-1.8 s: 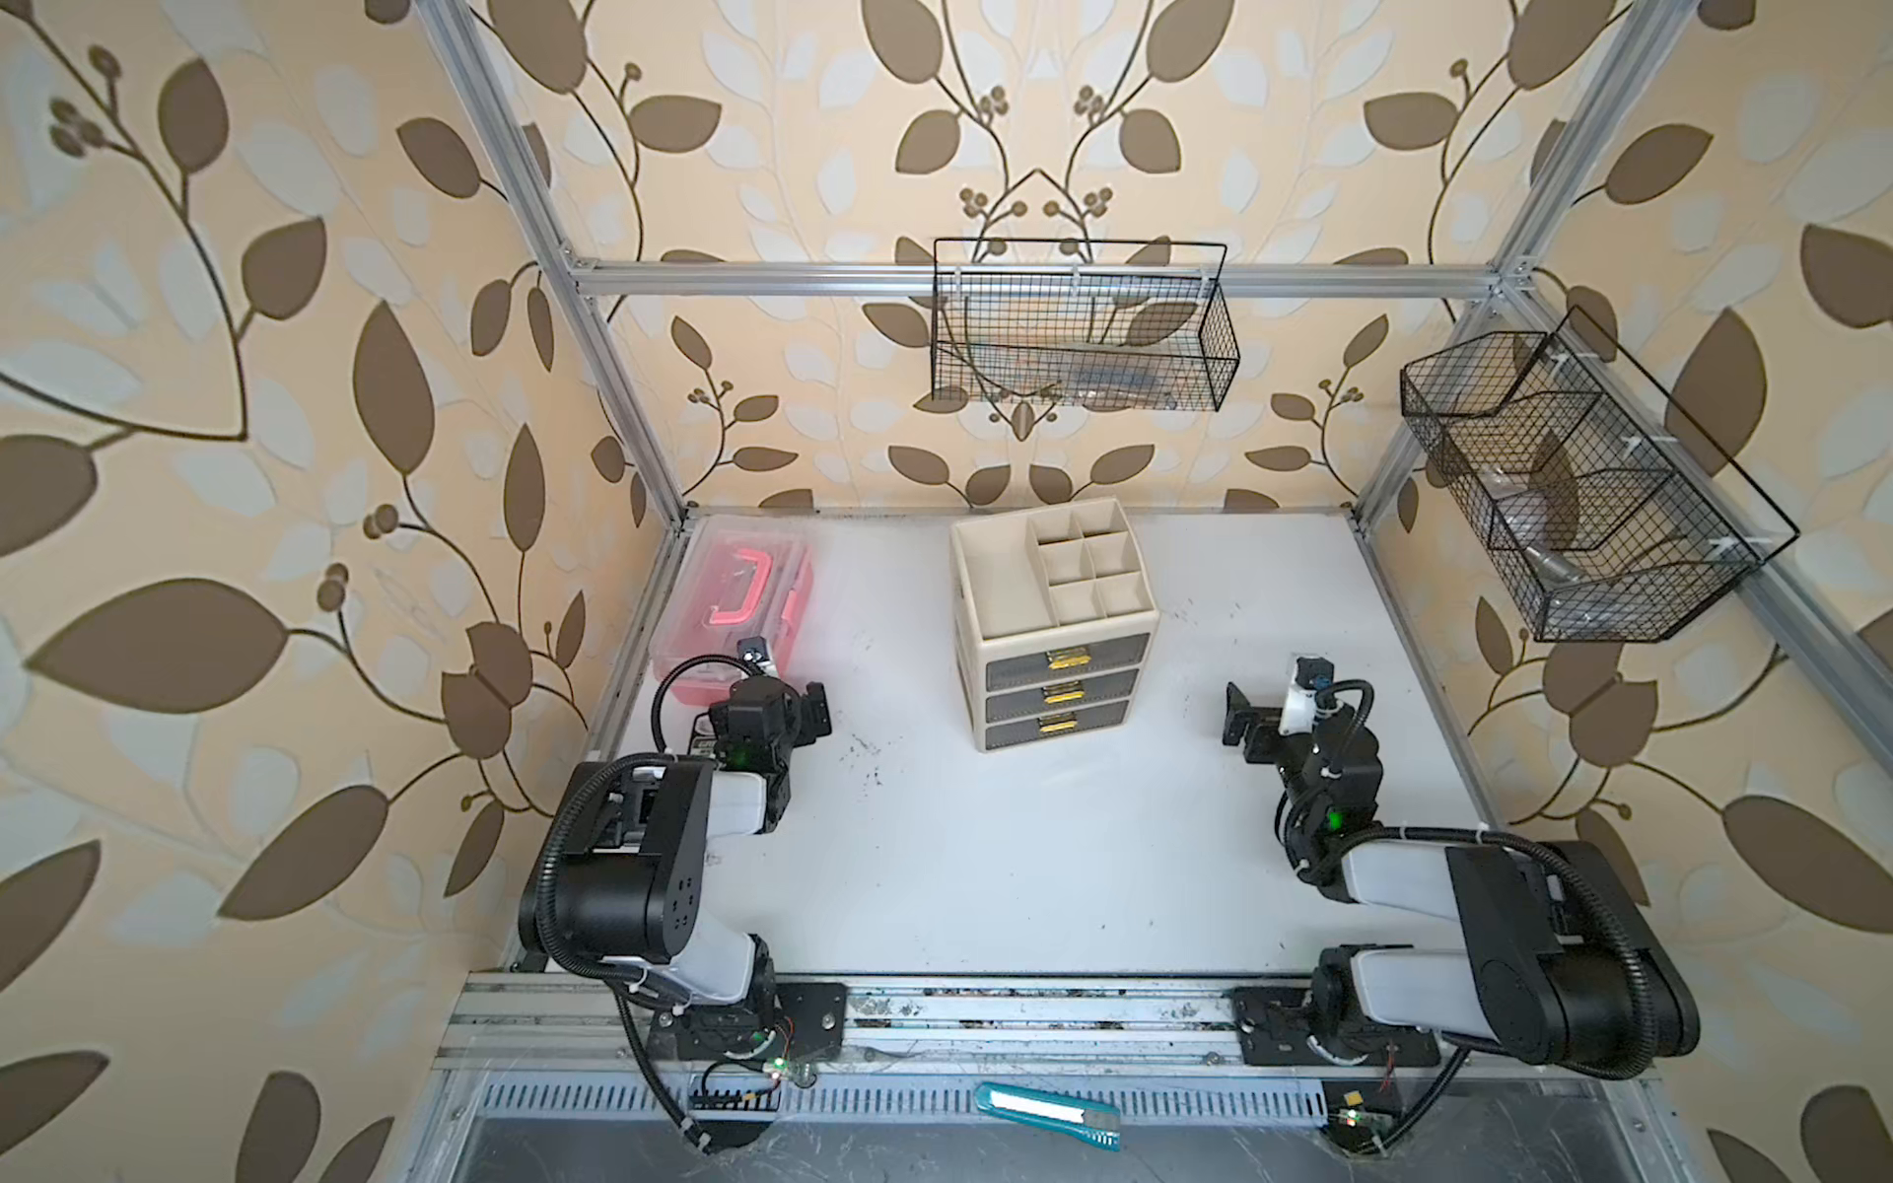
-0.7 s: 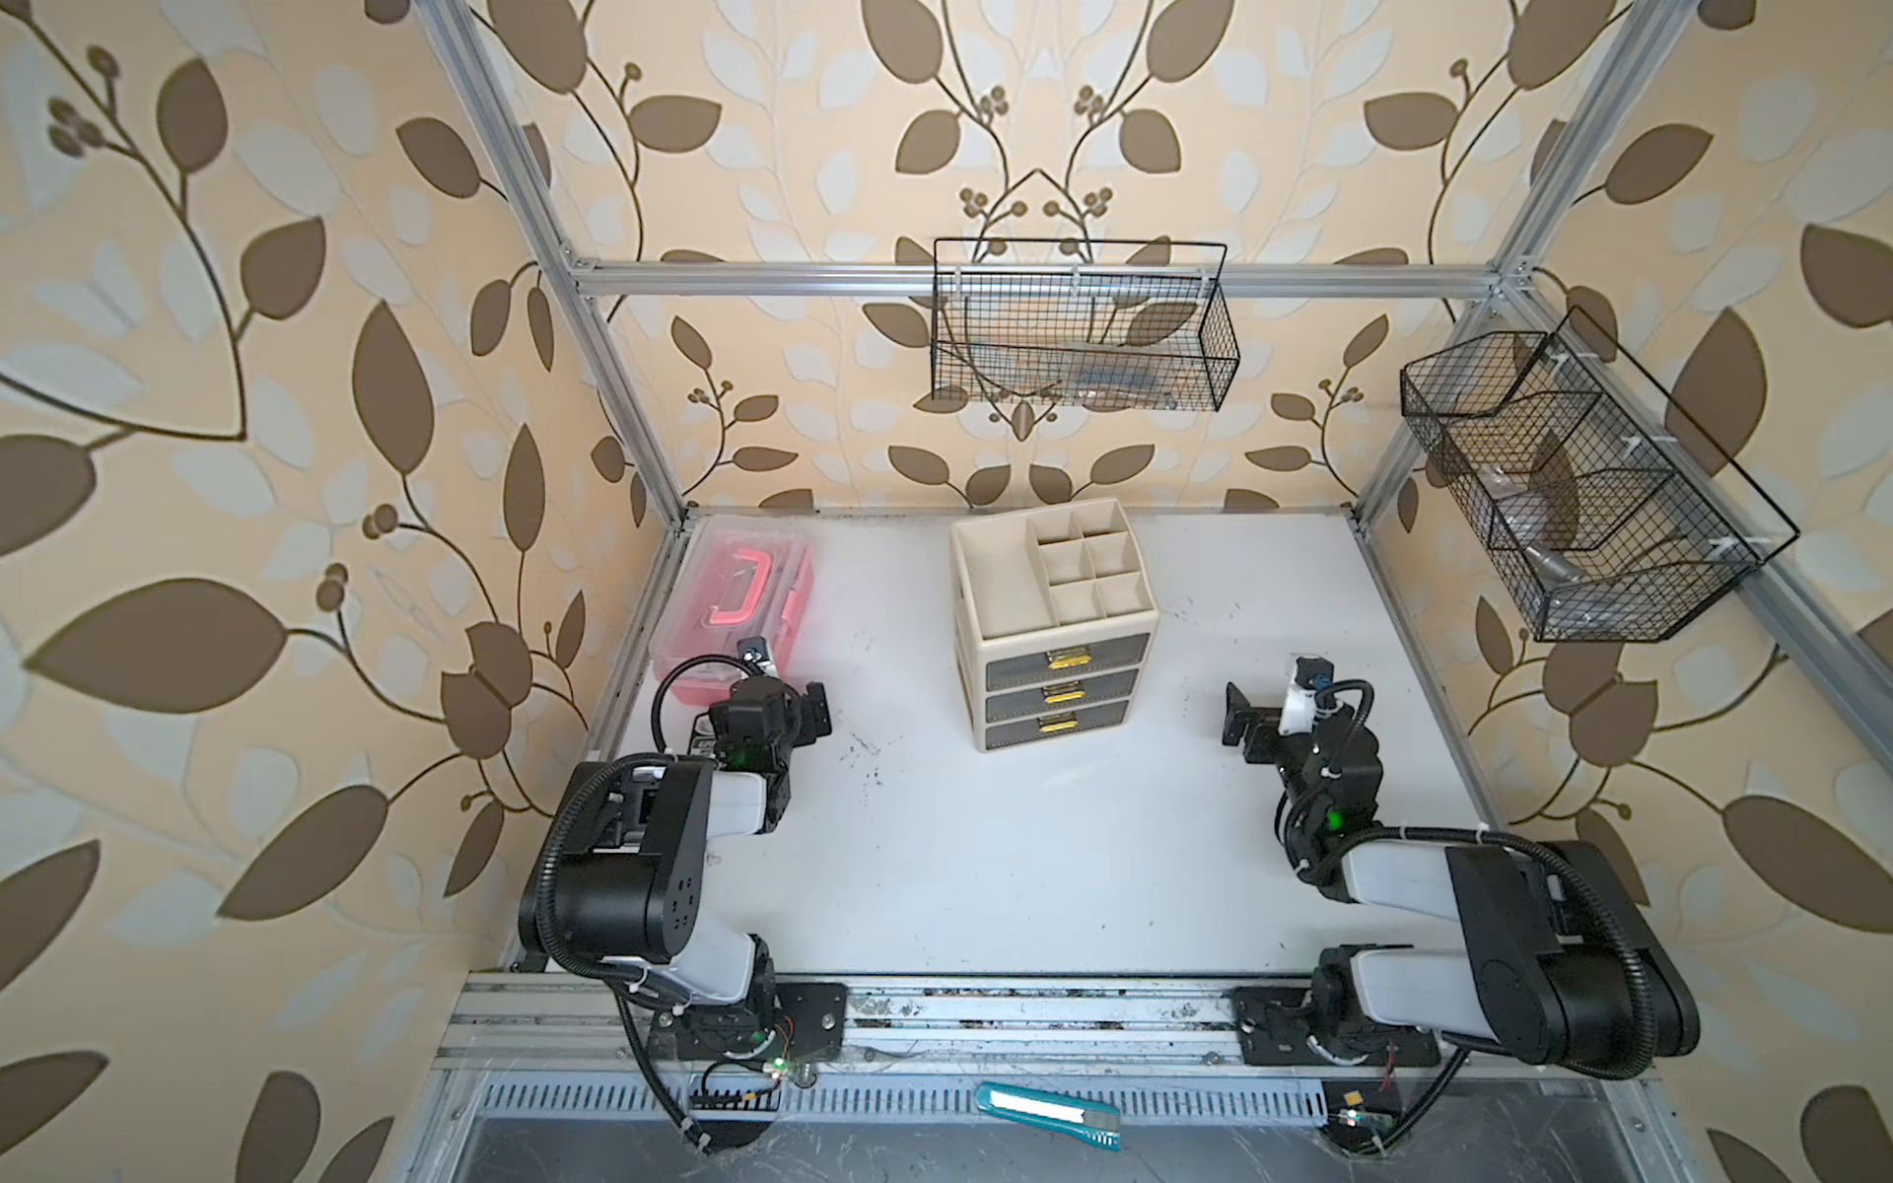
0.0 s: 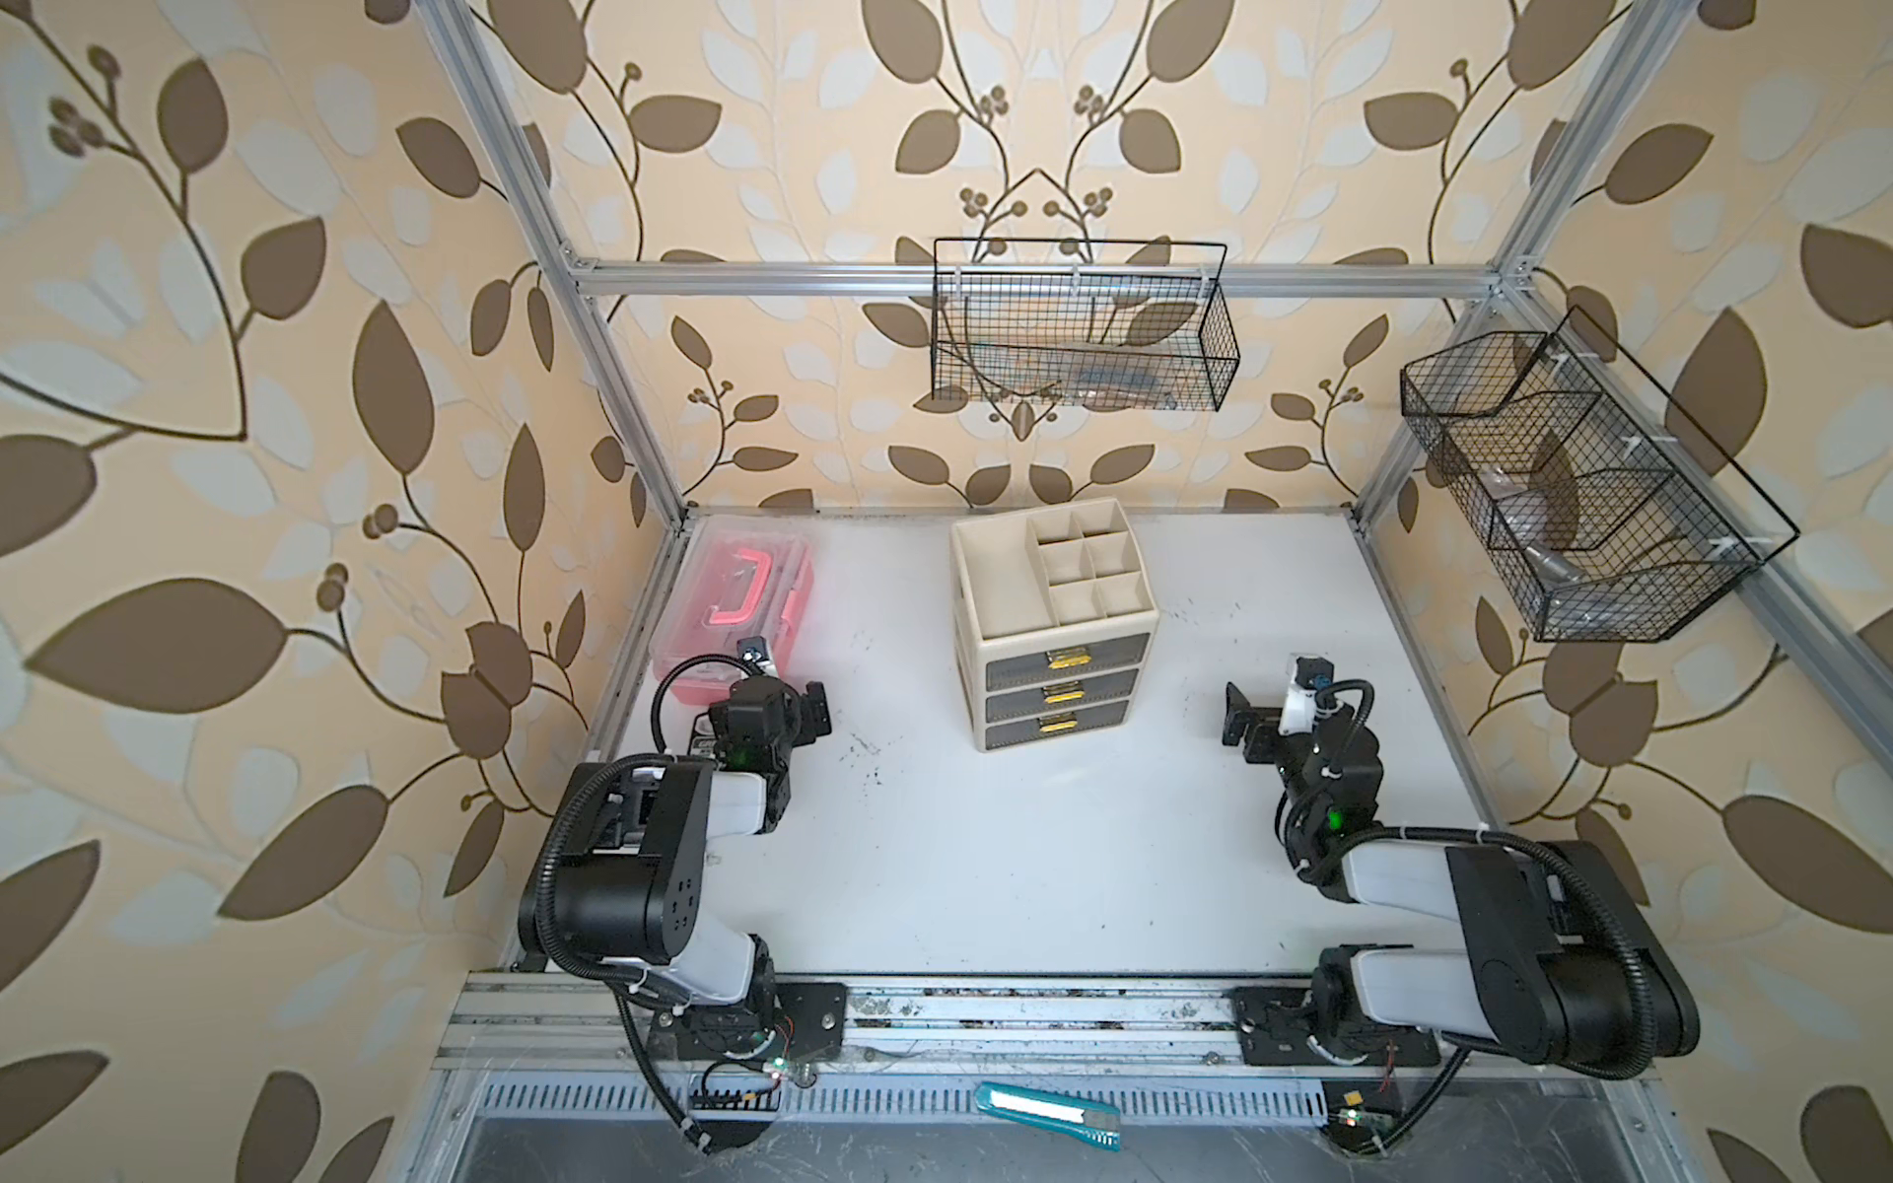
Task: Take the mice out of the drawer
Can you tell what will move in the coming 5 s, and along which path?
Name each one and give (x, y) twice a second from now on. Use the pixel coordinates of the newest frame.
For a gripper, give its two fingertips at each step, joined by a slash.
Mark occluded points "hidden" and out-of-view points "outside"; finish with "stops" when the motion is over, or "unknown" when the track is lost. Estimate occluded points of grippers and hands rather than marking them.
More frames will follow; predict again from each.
beige drawer organizer: (1050, 621) (1050, 621) (1050, 621) (1050, 621) (1050, 621) (1050, 621) (1053, 620) (1061, 616) (1036, 606) (987, 617) (951, 629)
grey drawer with yellow handle: (1044, 689) (1044, 689) (1044, 689) (1044, 689) (1044, 689) (1044, 689) (1047, 688) (1052, 681) (1029, 671) (988, 679) (958, 689)
robot's left gripper: (740, 701)/(810, 688) (713, 674)/(789, 655) (700, 640)/(767, 595) (819, 565)/(894, 549) (908, 517)/(976, 544) (952, 511)/(995, 540) (972, 521)/(991, 536) (977, 525)/(991, 538) (948, 545)/(960, 552) (901, 587)/(906, 588) (866, 612)/(871, 613)
robot's right gripper: (1230, 687)/(1304, 689) (1261, 655)/(1337, 664) (1280, 657)/(1333, 696) (1145, 665)/(1194, 678) (1114, 675)/(1163, 684) (1105, 666)/(1153, 674) (1104, 666)/(1154, 675) (1108, 667)/(1159, 677) (1125, 654)/(1173, 671) (1096, 653)/(1136, 671) (1062, 658)/(1091, 676)

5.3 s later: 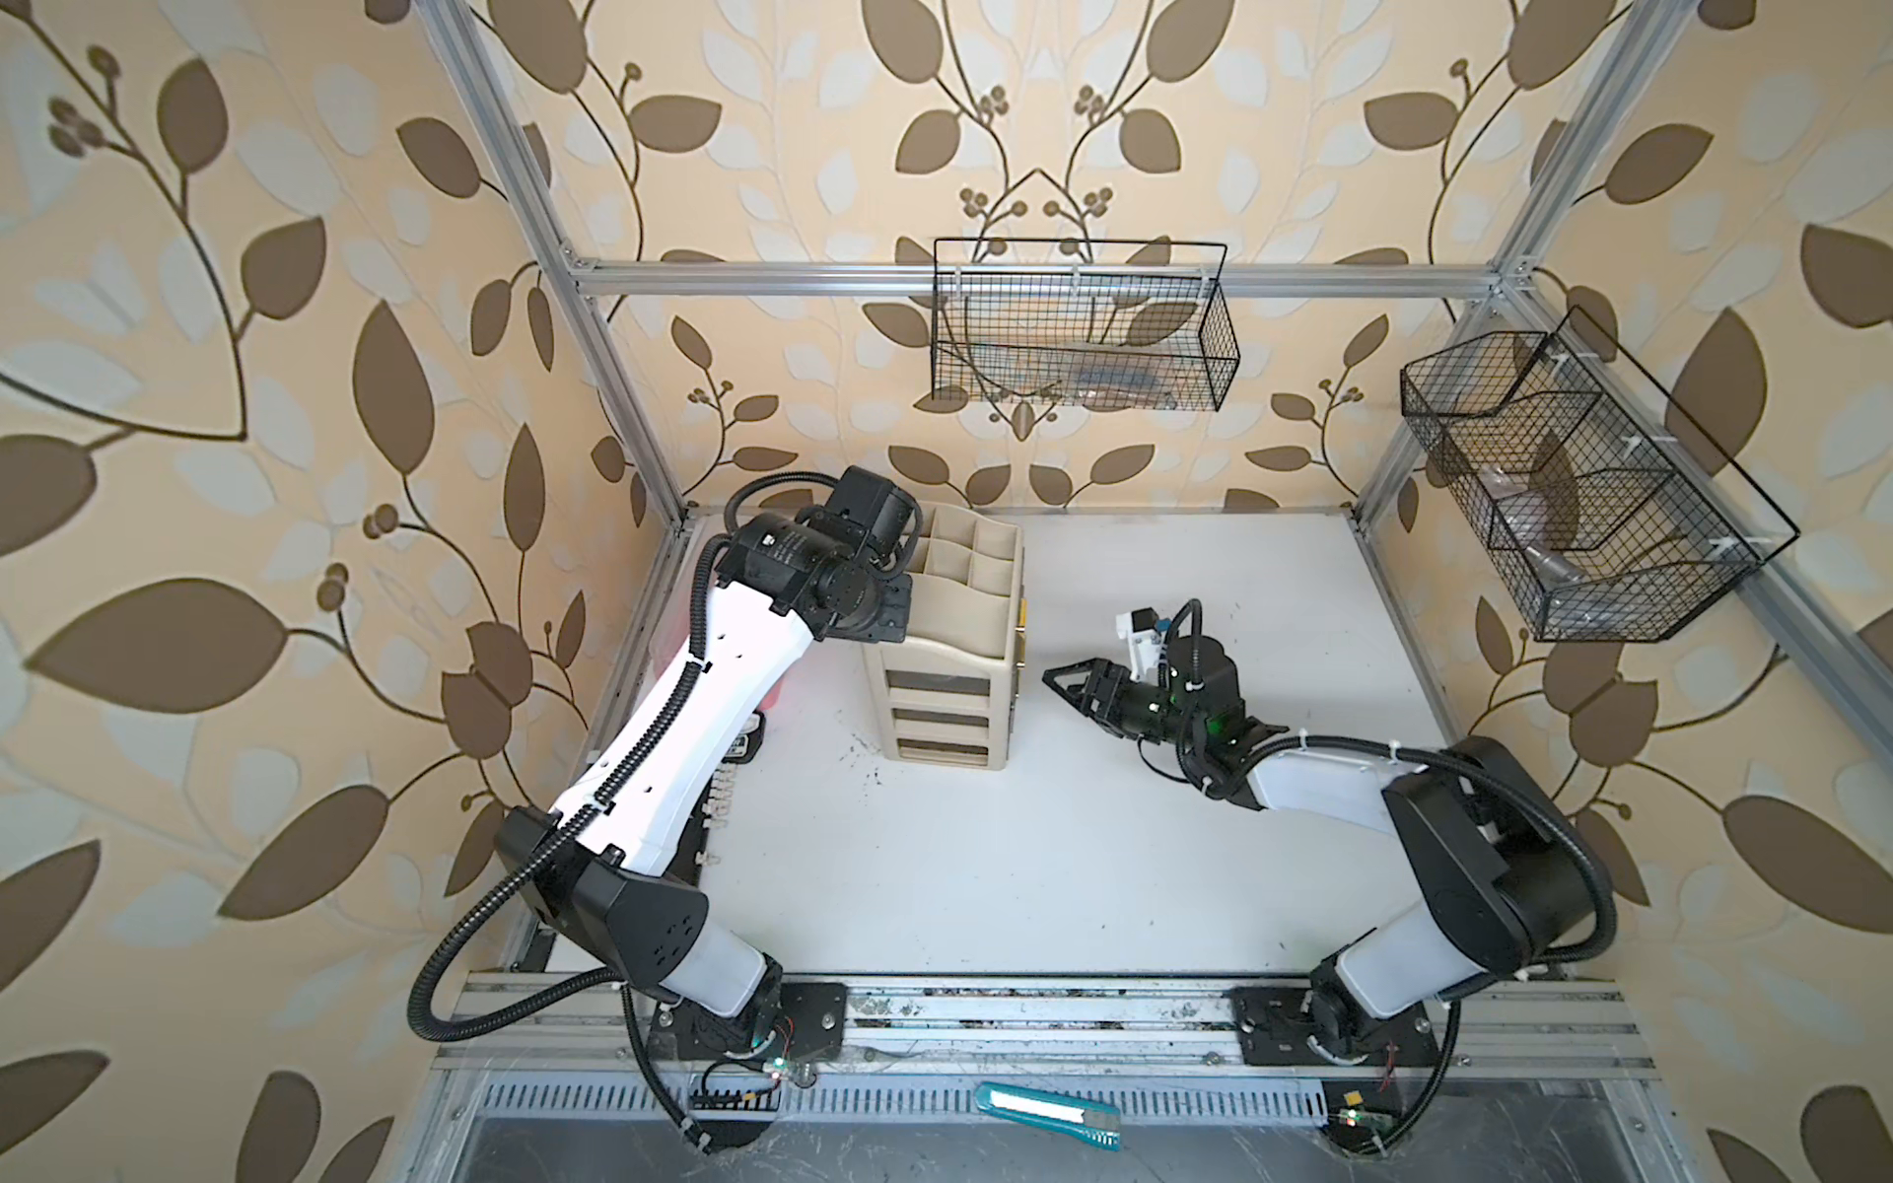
grey drawer with yellow handle: (952, 692) (952, 692) (952, 692) (952, 692) (952, 692) (988, 690) (1018, 689) (1035, 689) stops
robot's left gripper: (864, 614)/(870, 615) (864, 615)/(869, 616) (864, 615)/(869, 616) (864, 615)/(869, 616) (863, 615)/(869, 615) (863, 615)/(869, 615) (862, 615)/(868, 615) (862, 615)/(868, 615) (830, 602)/(888, 606) (781, 626)/(873, 628) (815, 647)/(902, 653)
robot's right gripper: (1046, 677)/(1067, 692) (1027, 705)/(1039, 716) (1018, 690)/(1025, 699) (1014, 685)/(1018, 691) (1015, 681)/(1017, 685) (1048, 683)/(1049, 685) (1084, 690)/(1085, 693) (1110, 689)/(1112, 692) (1115, 649)/(1130, 665) (1061, 628)/(1091, 659) (1041, 646)/(1075, 690)

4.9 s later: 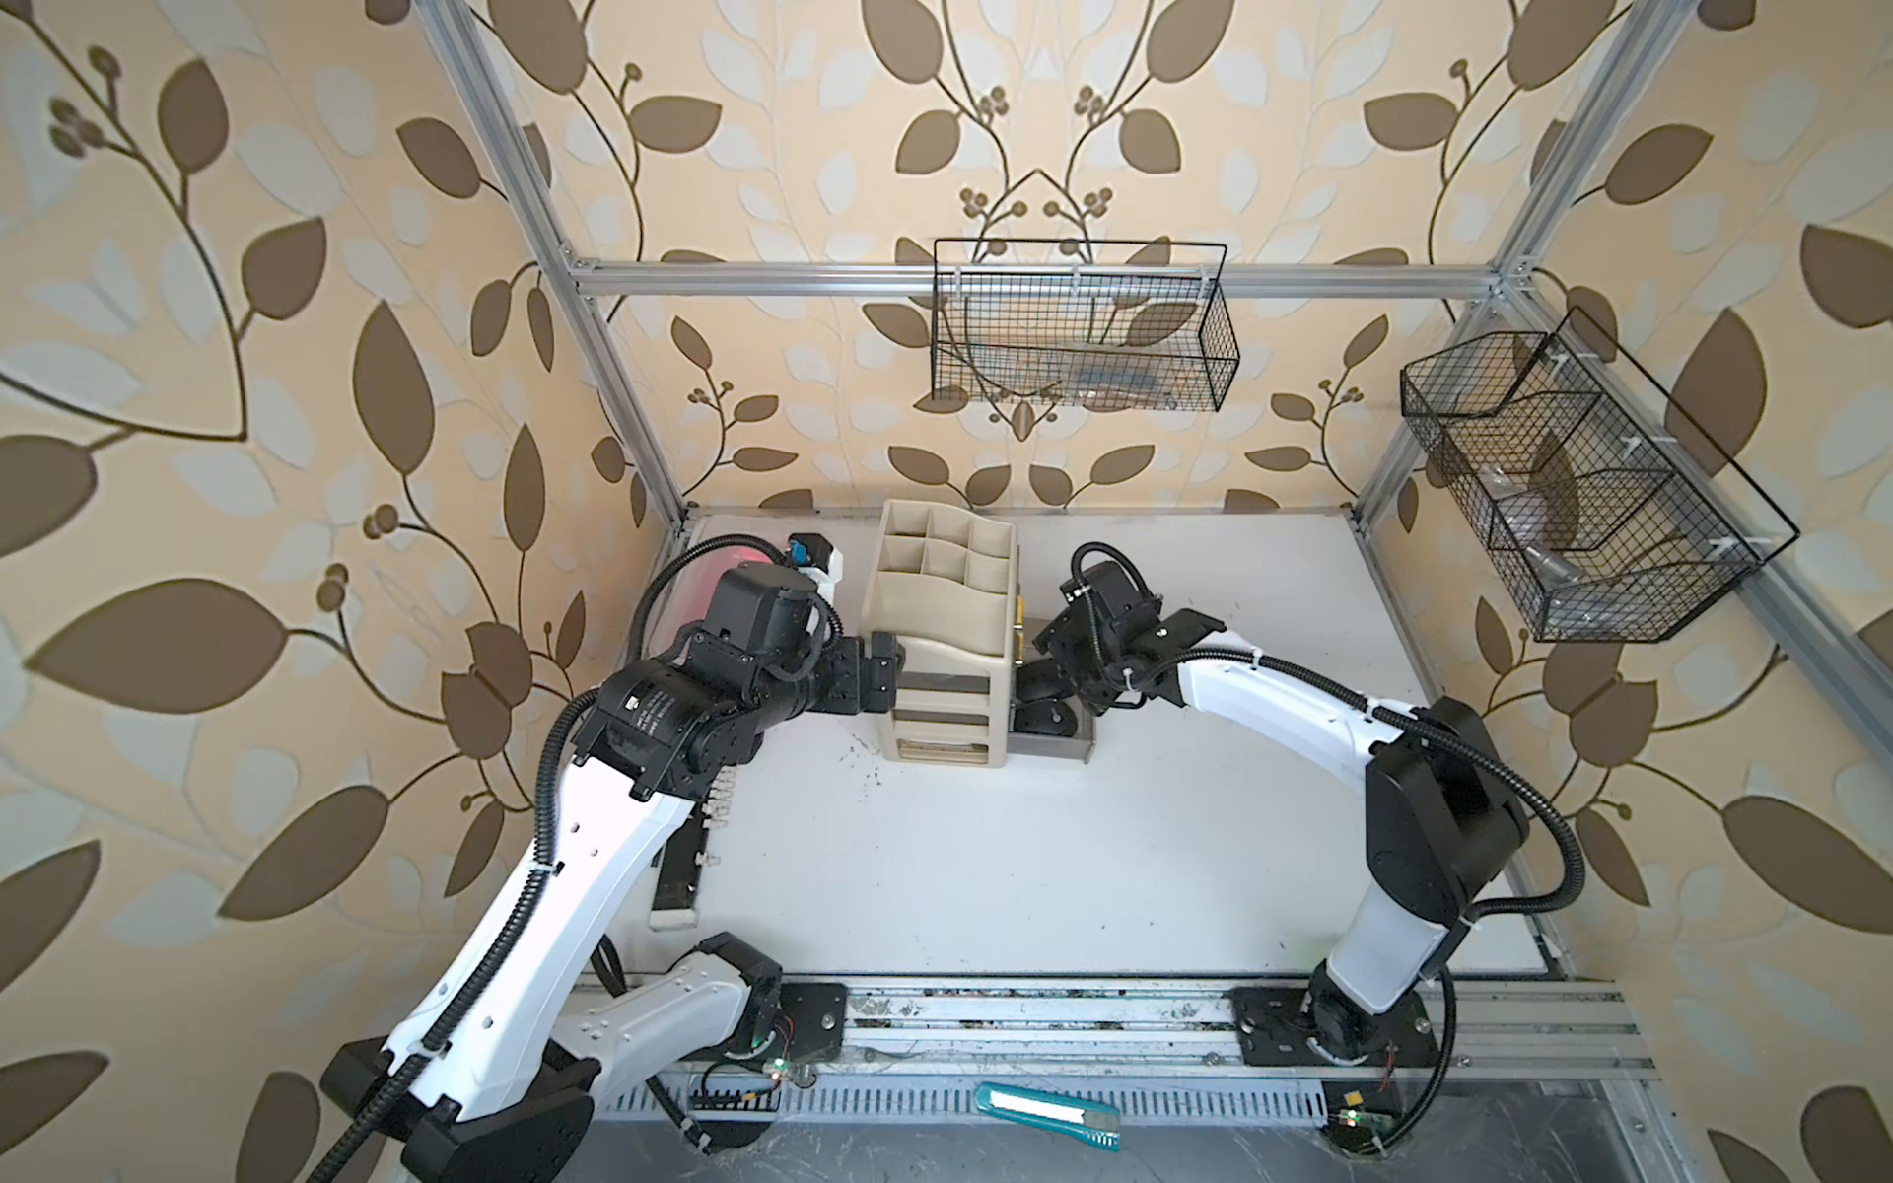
robot's left gripper: (813, 650)/(900, 655) (815, 645)/(902, 650) (811, 640)/(898, 644) (812, 640)/(899, 644) (814, 641)/(901, 639) (825, 635)/(895, 628) (839, 628)/(886, 619) stops

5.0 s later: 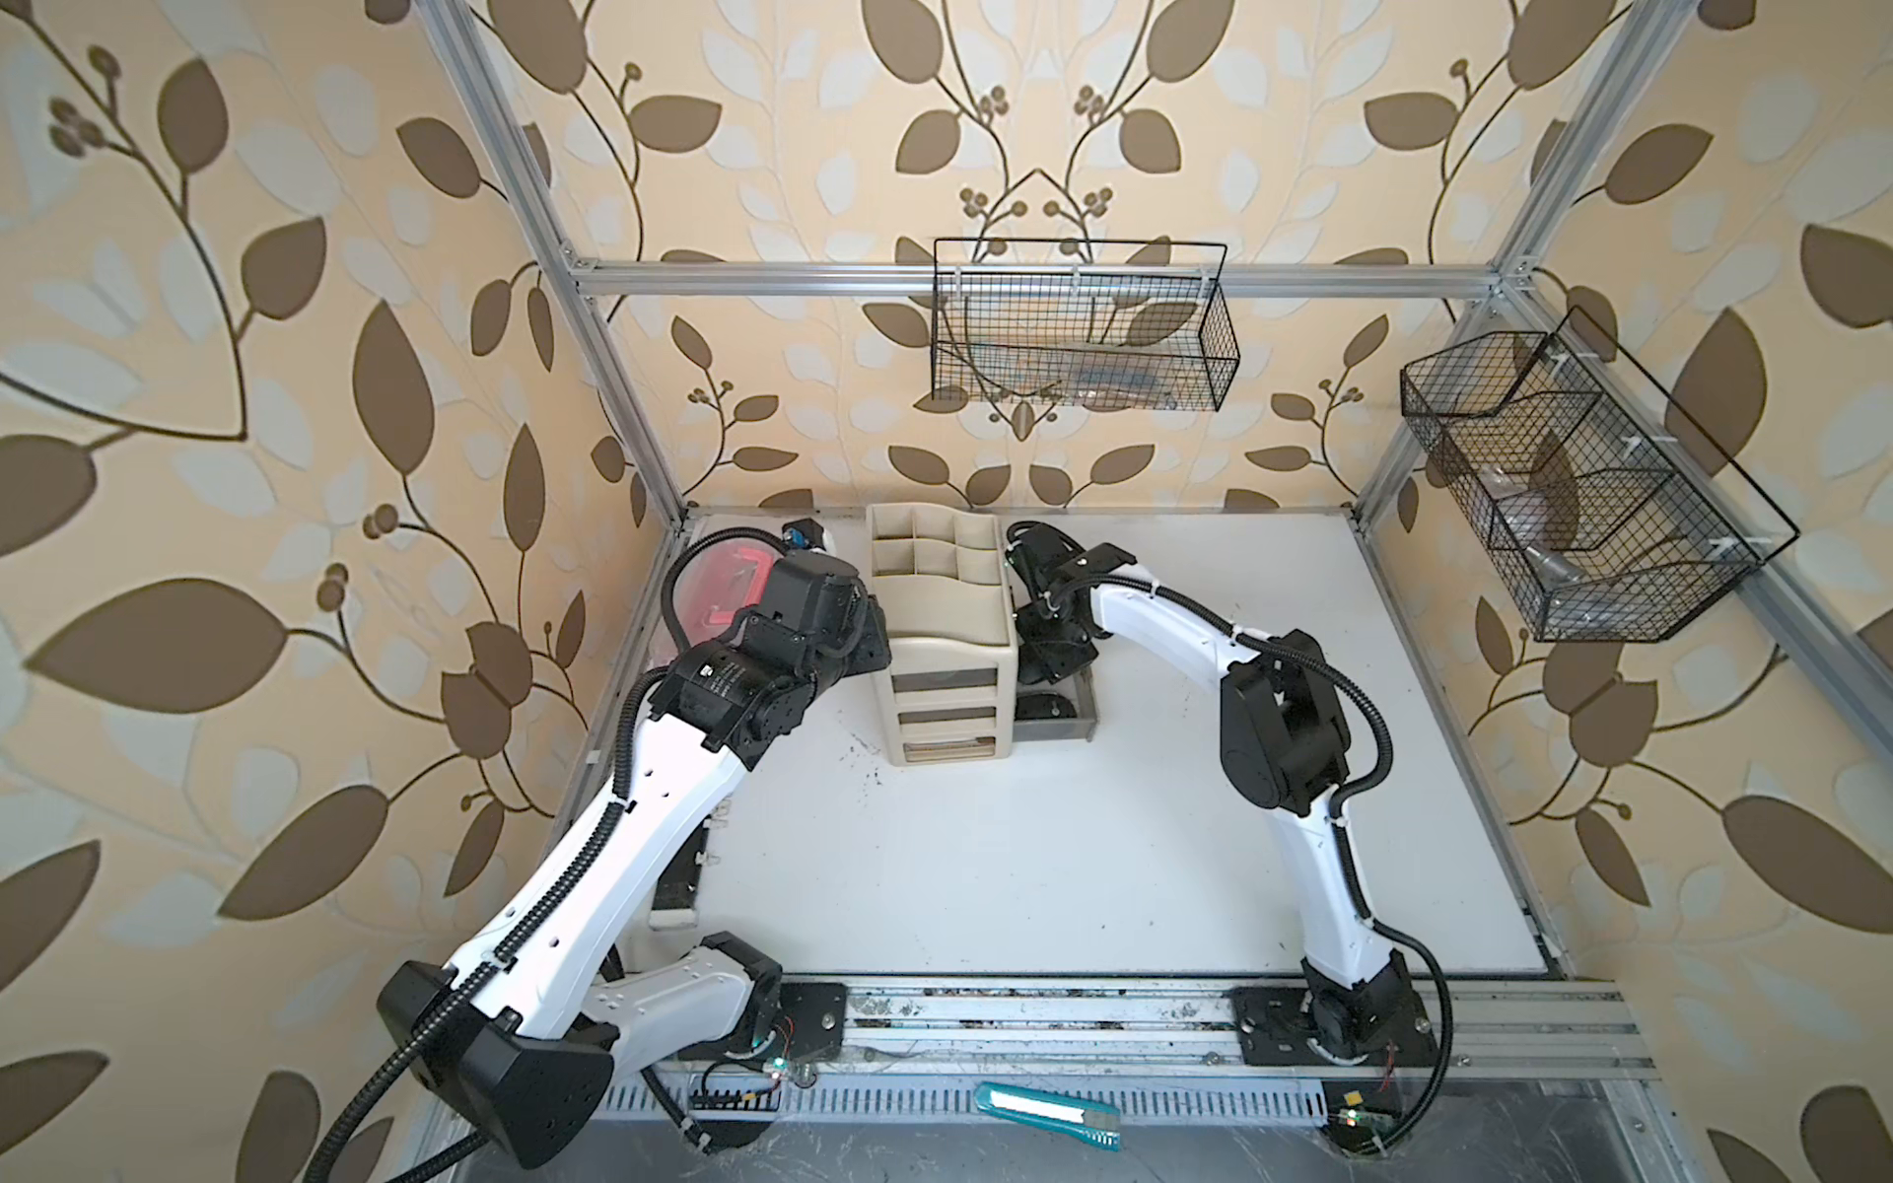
black computer mouse: (1050, 654) (1053, 648) (1147, 687) (1206, 754) stops
robot's left gripper: (839, 626)/(881, 617) (842, 623)/(884, 614) (819, 628)/(896, 617) (842, 648)/(927, 644) (857, 653)/(942, 651) (853, 651)/(938, 648) (851, 650)/(937, 648) (834, 651)/(922, 650) (825, 672)/(911, 671) stops
robot's right gripper: (1032, 642)/(1052, 674) (1043, 629)/(1064, 662) (1132, 651)/(1152, 688) (1209, 748)/(1226, 786) (1202, 738)/(1221, 789) (1193, 722)/(1217, 785) (1186, 711)/(1216, 775) (1119, 662)/(1157, 723) (1042, 641)/(1077, 689) (1042, 659)/(1074, 706) (1035, 667)/(1067, 716)

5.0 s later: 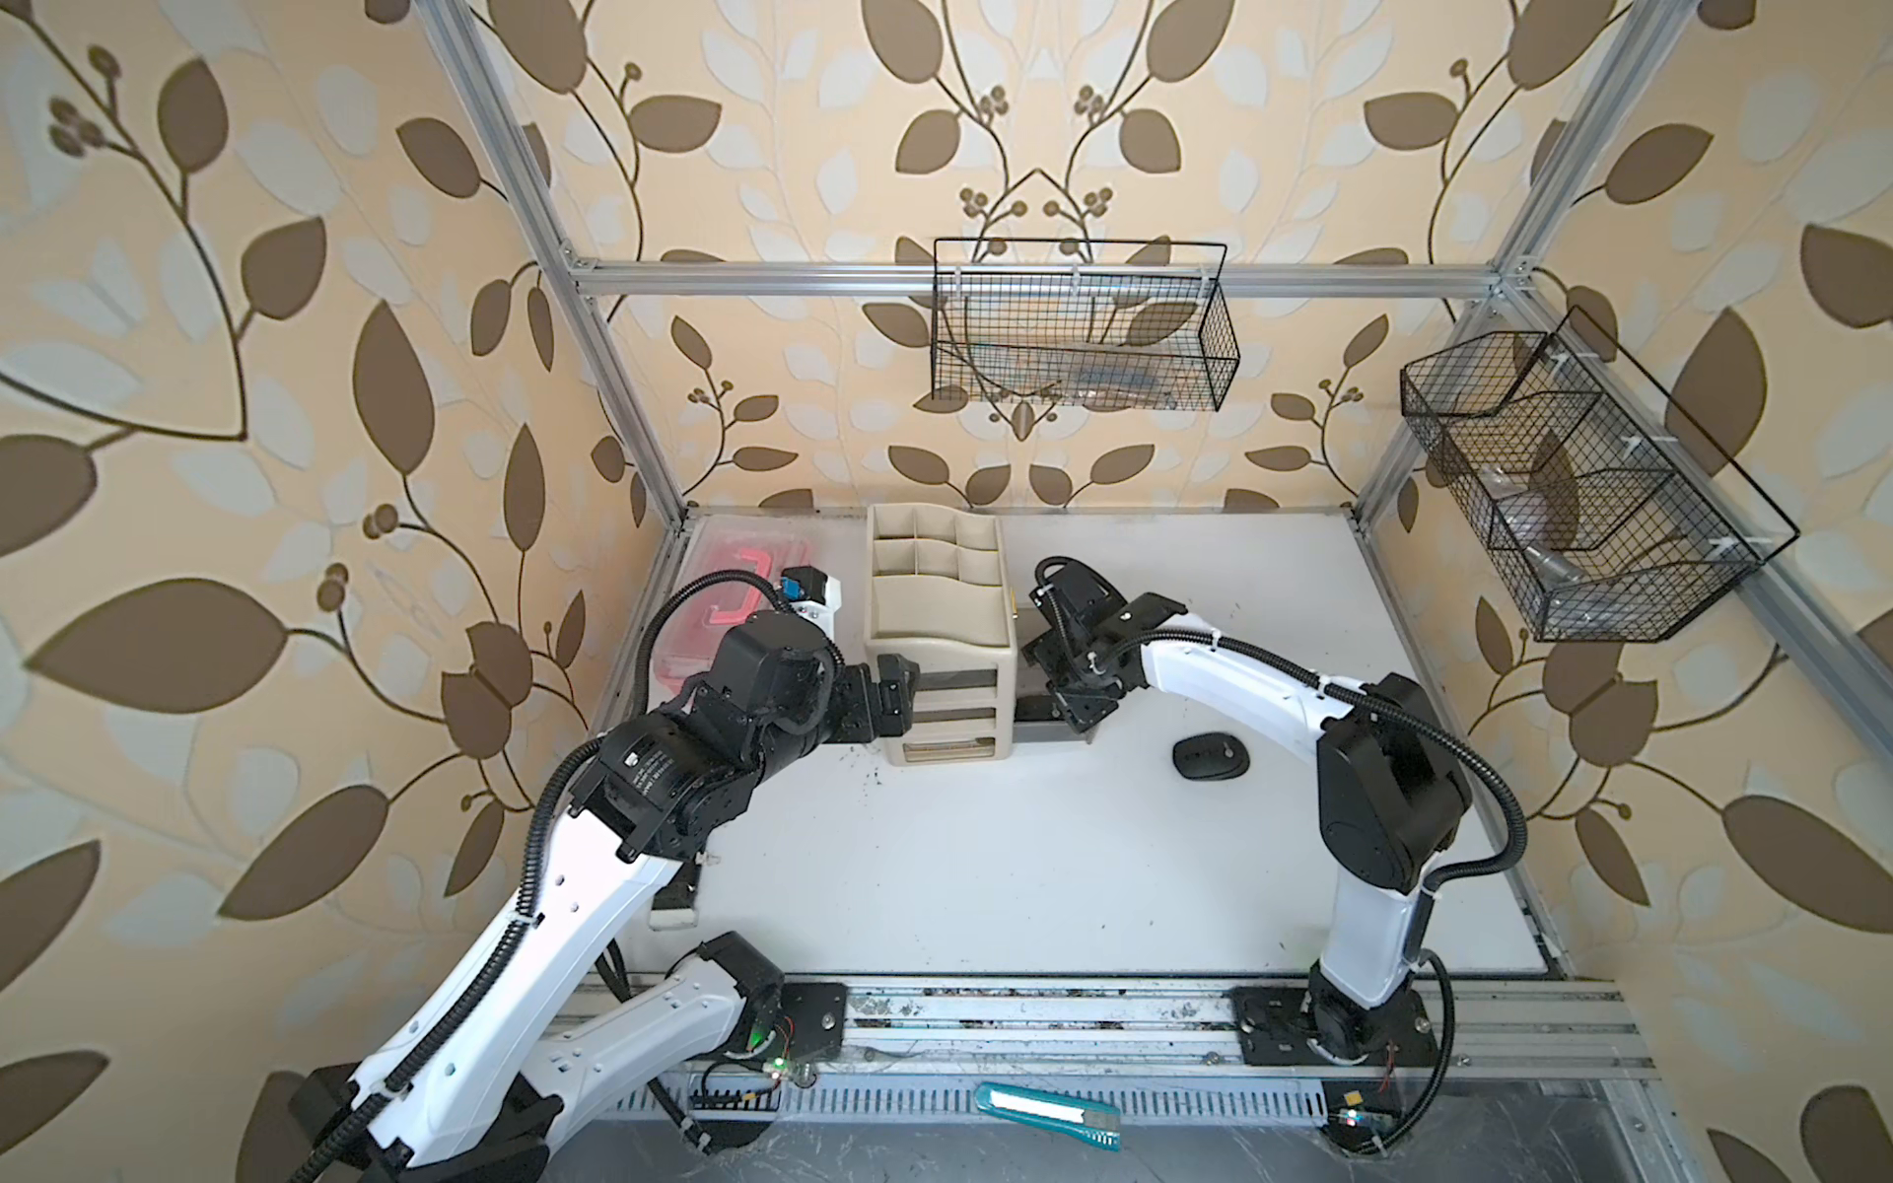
robot's left gripper: (830, 675)/(915, 672) (821, 673)/(908, 667) (820, 672)/(906, 665) (834, 672)/(920, 666) (839, 669)/(924, 663) (837, 667)/(922, 660) (844, 662)/(926, 656) (850, 660)/(925, 654) stops

